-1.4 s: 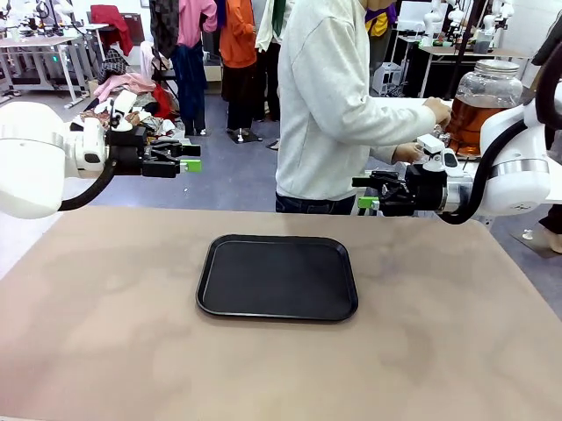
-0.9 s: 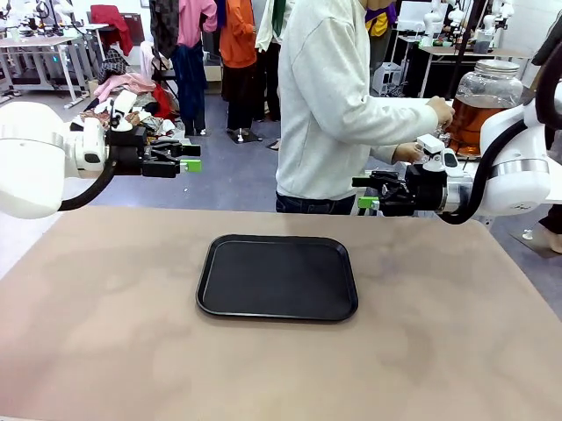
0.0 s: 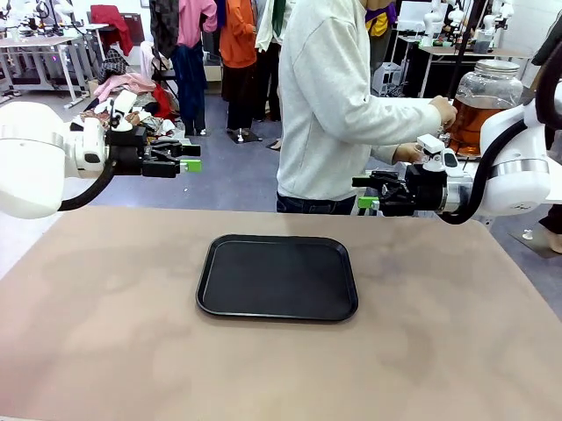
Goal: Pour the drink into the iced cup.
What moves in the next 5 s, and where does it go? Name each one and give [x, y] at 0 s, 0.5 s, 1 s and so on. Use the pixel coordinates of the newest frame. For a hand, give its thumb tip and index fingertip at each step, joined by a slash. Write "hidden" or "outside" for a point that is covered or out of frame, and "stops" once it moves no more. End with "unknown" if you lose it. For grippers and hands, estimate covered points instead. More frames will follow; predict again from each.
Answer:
clear plastic cup: [431, 157] [431, 157] [431, 157] [426, 158] [420, 159] [414, 159] [404, 136] [416, 120] [431, 120] [440, 122] [440, 122]
hand on the left: [450, 104]/[457, 111] [451, 104]/[457, 111] [451, 104]/[457, 111] [447, 104]/[452, 110] [441, 103]/[446, 109] [436, 102]/[440, 108] [414, 120]/[419, 129] [384, 149]/[385, 158] [360, 172]/[360, 181] [343, 192]/[342, 202] [342, 193]/[339, 204]
hand on the right: [424, 155]/[431, 147] [424, 155]/[431, 147] [424, 155]/[431, 147] [420, 156]/[427, 147] [416, 156]/[422, 146] [411, 157]/[417, 146] [401, 133]/[411, 126] [417, 114]/[427, 110] [429, 113]/[437, 110] [429, 118]/[436, 113] [388, 150]/[394, 149]

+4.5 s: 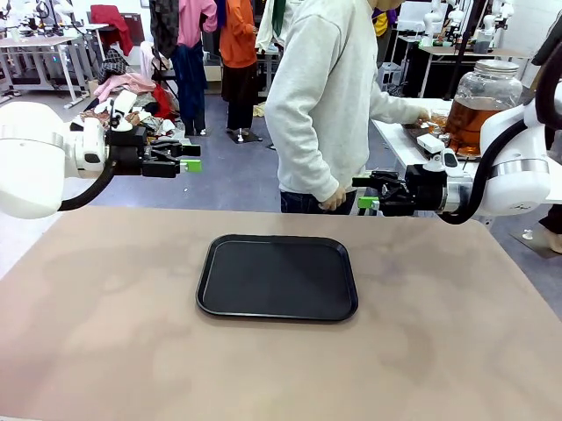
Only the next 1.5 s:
hand on the right: [429, 118]/[436, 113] [388, 150]/[394, 149] [382, 167]/[388, 169] [371, 170]/[374, 174]

